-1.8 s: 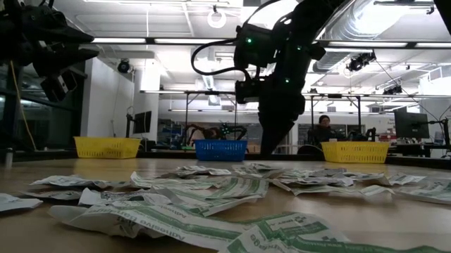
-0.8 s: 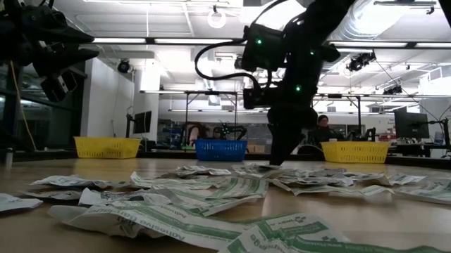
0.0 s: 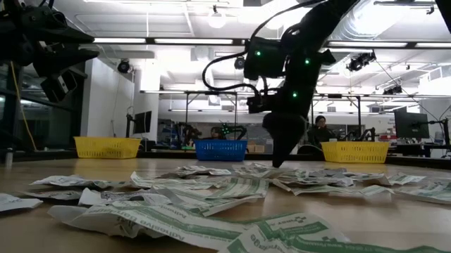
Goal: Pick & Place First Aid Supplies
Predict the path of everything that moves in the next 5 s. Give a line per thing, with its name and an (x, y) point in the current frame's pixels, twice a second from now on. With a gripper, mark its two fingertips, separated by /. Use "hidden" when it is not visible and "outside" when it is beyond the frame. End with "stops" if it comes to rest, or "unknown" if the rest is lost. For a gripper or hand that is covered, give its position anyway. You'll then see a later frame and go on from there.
small white bandage packet: (262, 167) (262, 167) (262, 167) (266, 168) (265, 167) (258, 164) (248, 159) (239, 155) (221, 132) (223, 121) (226, 127)
robot's left gripper: (96, 43)/(92, 30) (96, 45)/(92, 32) (96, 46)/(91, 33) (96, 46)/(91, 33) (95, 48)/(91, 34) (95, 48)/(91, 34) (94, 47)/(90, 33) (94, 46)/(89, 33) (95, 45)/(91, 32) (105, 53)/(103, 41) (109, 59)/(109, 48)
robot's right gripper: (281, 168)/(284, 164) (264, 148)/(262, 147) (261, 151)/(258, 148) (261, 165)/(259, 161) (273, 185)/(272, 181) (273, 184)/(274, 183) (269, 176)/(269, 176) (250, 150)/(250, 150) (222, 121)/(222, 121) (237, 120)/(237, 120) (237, 130)/(237, 130)

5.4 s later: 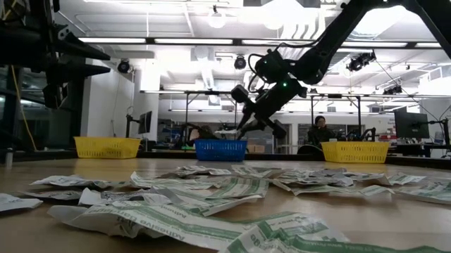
small square wipe packet: (288, 173) (288, 173) (288, 173) (288, 173) (288, 173) (272, 169) (263, 168) (244, 166) (225, 153) (208, 116) (193, 72)
small white bandage packet: (248, 169) (248, 169) (248, 169) (248, 169) (248, 169) (238, 167) (230, 166) (225, 168) stops
long green-and-white bandage packet: (258, 173) (258, 173) (258, 173) (258, 173) (258, 173) (247, 172) (241, 171) (237, 172) stops
robot's left gripper: (109, 60)/(110, 50) (109, 60)/(110, 50) (107, 59)/(107, 48) (101, 64)/(100, 52) (97, 71)/(95, 59) (97, 71)/(95, 60) (96, 71)/(94, 59) (100, 64)/(98, 53) (109, 49)/(108, 39) (113, 50)/(114, 40) (136, 53)/(140, 37)
robot's right gripper: (236, 129)/(238, 132) (228, 118)/(234, 125) (225, 116)/(229, 125) (219, 123)/(224, 132) (265, 161)/(264, 161) (266, 173)/(263, 170) (270, 191)/(270, 190) (253, 176)/(253, 176) (232, 154)/(232, 154) (206, 116)/(206, 116) (196, 71)/(196, 71)

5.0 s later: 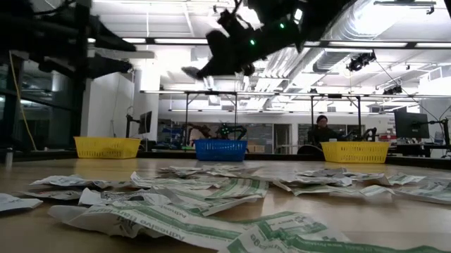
small square wipe packet: (192, 72) (195, 60) (195, 66) (199, 63) (198, 66) (171, 86) (128, 115) (122, 125) (116, 135) hidden hidden
robot's left gripper: (134, 54)/(137, 37) (172, 52)/(180, 42) (193, 58)/(202, 48) (199, 55)/(200, 53) (200, 54)/(200, 54) (164, 80)/(165, 80) (128, 106)/(128, 106) (111, 126)/(111, 126) (113, 126)/(117, 124) (120, 102)/(128, 98) (120, 74)/(127, 69)
robot's right gripper: (197, 74)/(197, 74) (199, 61)/(199, 61) (198, 65)/(198, 65) (204, 63)/(204, 63) (206, 63)/(208, 62) (232, 57)/(237, 59) (244, 69)/(250, 69) (248, 71)/(254, 72) (250, 74)/(256, 75) (254, 78)/(256, 83) (245, 79)/(244, 82)

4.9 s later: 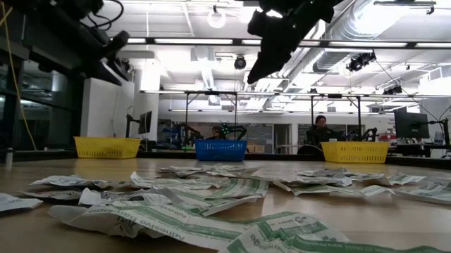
small white bandage packet: (227, 169) (227, 169) (227, 169) (228, 168) (228, 167) (233, 166) (245, 165) (232, 123) (226, 118) (223, 131) (224, 135)
robot's left gripper: (122, 76)/(129, 72) (125, 68)/(130, 62) (122, 77)/(127, 70) stops
robot's right gripper: (249, 79)/(248, 82) (245, 91)/(244, 94) (242, 124)/(236, 124) (241, 158)/(232, 156) (252, 170)/(242, 169) (256, 183)/(254, 182) (256, 160)/(255, 160) (241, 116)/(241, 116) (237, 117)/(237, 117) (232, 127)/(232, 127) (233, 133)/(233, 133)

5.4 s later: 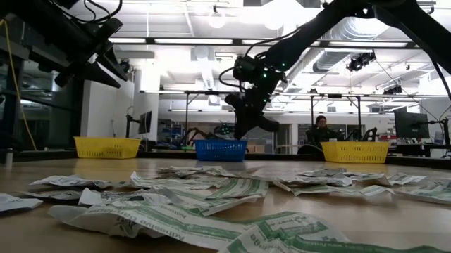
robot's right gripper: (236, 137)/(236, 137) (239, 139)/(235, 134) (235, 115)/(236, 111) (226, 103)/(232, 110) (255, 133)/(267, 141) (247, 132)/(264, 147) (258, 134)/(277, 151) (253, 146)/(273, 164) (247, 162)/(267, 179) (243, 164)/(258, 177) (255, 175)/(256, 176)

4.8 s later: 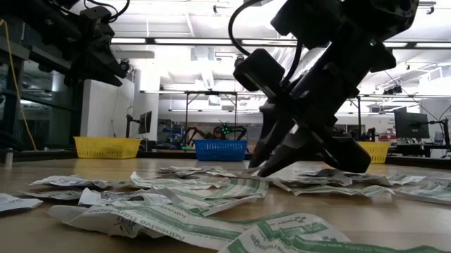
long green-and-white bandage packet: (235, 172) (230, 167) (226, 119) (225, 123) (223, 128) (222, 131) hidden hidden hidden hidden hidden
robot's left gripper: (121, 74)/(125, 66) (122, 74)/(125, 66) (122, 74)/(125, 66) (124, 71)/(128, 63) (129, 66)/(132, 58) (128, 67)/(133, 59) (128, 68)/(132, 60) (121, 74)/(125, 66) (119, 75)/(122, 67) (117, 76)/(119, 68) (112, 79)/(115, 72)
robot's right gripper: (251, 171)/(257, 176) (255, 172)/(256, 172) (245, 116)/(245, 116) (247, 103)/(247, 103) (238, 116)/(238, 116) (234, 129)/(234, 130) (233, 121)/(236, 124) (224, 106)/(229, 111) (217, 115)/(230, 120) (215, 152)/(239, 158) (210, 163)/(234, 167)

